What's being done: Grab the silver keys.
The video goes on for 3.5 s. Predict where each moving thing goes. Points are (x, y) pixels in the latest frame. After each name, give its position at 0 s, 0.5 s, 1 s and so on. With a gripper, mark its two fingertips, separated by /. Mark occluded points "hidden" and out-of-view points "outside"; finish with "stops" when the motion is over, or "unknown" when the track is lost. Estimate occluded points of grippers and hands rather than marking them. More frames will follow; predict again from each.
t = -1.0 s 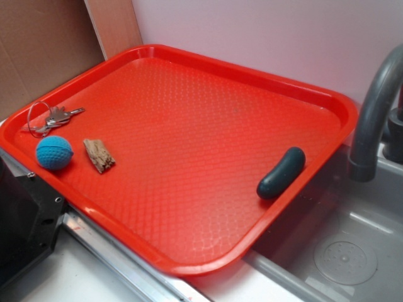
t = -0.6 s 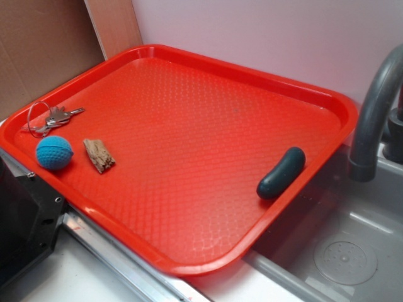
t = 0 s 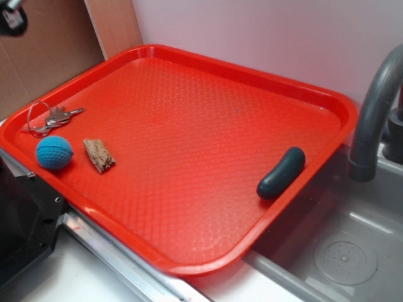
silver keys on a wire ring: (53, 119) (53, 119) (53, 119) (53, 119) (53, 120) (53, 115) (56, 89) (69, 48)
robot's right gripper: outside/(19, 17) outside/(39, 61) (10, 83)/(48, 88) (20, 98)/(57, 102) (33, 103)/(64, 108) (38, 109)/(51, 111) (34, 82)/(44, 84) (58, 11)/(67, 13)

